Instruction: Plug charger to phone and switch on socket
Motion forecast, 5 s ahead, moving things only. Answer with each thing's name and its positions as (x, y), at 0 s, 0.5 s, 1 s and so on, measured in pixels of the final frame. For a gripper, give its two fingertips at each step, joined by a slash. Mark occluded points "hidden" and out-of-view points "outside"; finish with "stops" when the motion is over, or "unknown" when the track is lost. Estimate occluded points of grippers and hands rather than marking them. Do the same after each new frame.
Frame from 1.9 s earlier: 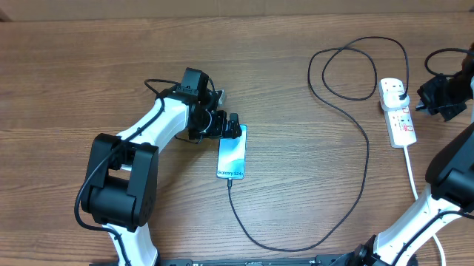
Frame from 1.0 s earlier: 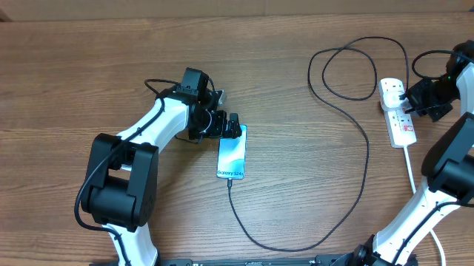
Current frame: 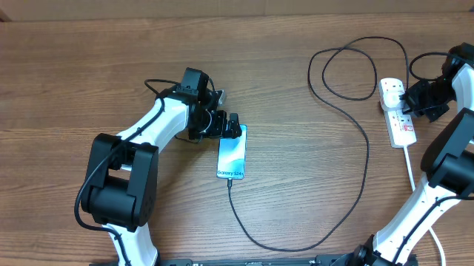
robot's left gripper: (211, 135)/(239, 134) (211, 136)/(239, 135) (204, 145)/(233, 147) (149, 110)/(195, 125) (146, 125)/(191, 139) (148, 129)/(193, 143) (149, 129)/(193, 143) (150, 129)/(194, 142) (151, 129)/(195, 141) (153, 127)/(196, 139) (159, 126)/(200, 136)
robot's right gripper: (404, 112)/(404, 112) (401, 117)/(401, 117) outside outside outside outside outside (453, 101)/outside (391, 130)/(430, 137) (366, 147)/(401, 146) (357, 141)/(390, 141)

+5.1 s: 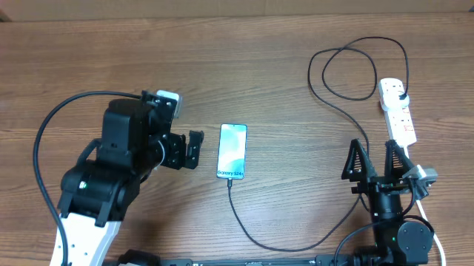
robot's left gripper: (161, 125)/(201, 136) (169, 128)/(207, 136) (176, 136)/(211, 143) (179, 144)/(213, 149) (166, 125)/(205, 134) (130, 134)/(174, 141) (136, 144)/(177, 152) (138, 155)/(174, 156) (125, 158)/(162, 154) stops
robot's right gripper: (356, 141)/(389, 141) (349, 142)/(380, 145) (343, 146)/(375, 149) stops

